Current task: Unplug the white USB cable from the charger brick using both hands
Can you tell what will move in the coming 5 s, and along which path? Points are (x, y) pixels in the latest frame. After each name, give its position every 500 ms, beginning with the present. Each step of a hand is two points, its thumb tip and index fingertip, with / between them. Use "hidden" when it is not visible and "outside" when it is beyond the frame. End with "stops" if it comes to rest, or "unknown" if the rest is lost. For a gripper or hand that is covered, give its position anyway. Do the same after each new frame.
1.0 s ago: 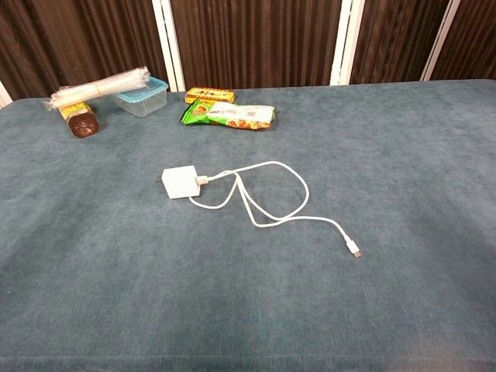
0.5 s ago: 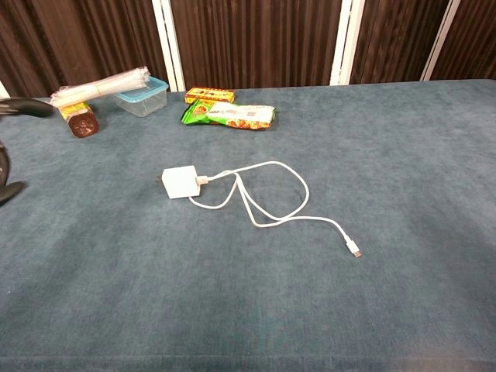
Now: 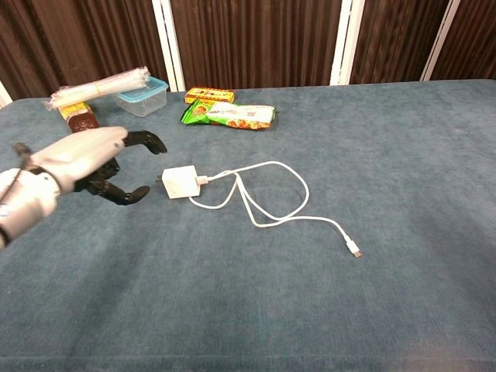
white charger brick: (181, 182) (181, 182) (181, 183) (182, 184) (185, 175) (171, 155) (158, 160) (163, 164) (167, 166) stops
left robot hand: (148, 188)/(157, 152) (172, 190)/(176, 159) (180, 193)/(177, 170) (186, 193)/(179, 171) (191, 184)/(180, 162) (176, 166)/(166, 138) (163, 172)/(155, 142) (169, 177)/(161, 145) (173, 180)/(164, 147) stops
right robot hand: outside outside outside outside outside (381, 209)/(347, 141) (253, 145)/(246, 114) (211, 161)/(211, 140) (203, 162)/(205, 148) (198, 164)/(202, 154) (192, 162)/(198, 155)

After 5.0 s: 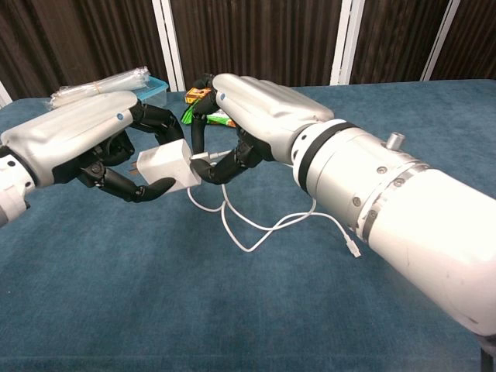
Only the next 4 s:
white charger brick: (167, 166) (167, 163) (171, 154) (162, 141) (143, 157) (142, 187) (142, 191) (154, 188) (154, 188)
white USB cable: (265, 202) (266, 203) (267, 205) (272, 204) (287, 206) (295, 211) (288, 215) stops
left robot hand: (174, 180)/(165, 146) (174, 175)/(165, 143) (173, 166)/(164, 133) (166, 152)/(156, 121) (146, 166)/(138, 139) (144, 194)/(138, 172) (115, 188)/(129, 159) (42, 162)/(70, 105) outside
right robot hand: (192, 162)/(198, 155) (195, 160)/(200, 155) (201, 160)/(205, 155) (227, 153)/(231, 147) (293, 163)/(297, 158) (330, 183)/(333, 177) (355, 189)/(334, 132) (413, 197)/(378, 109) outside

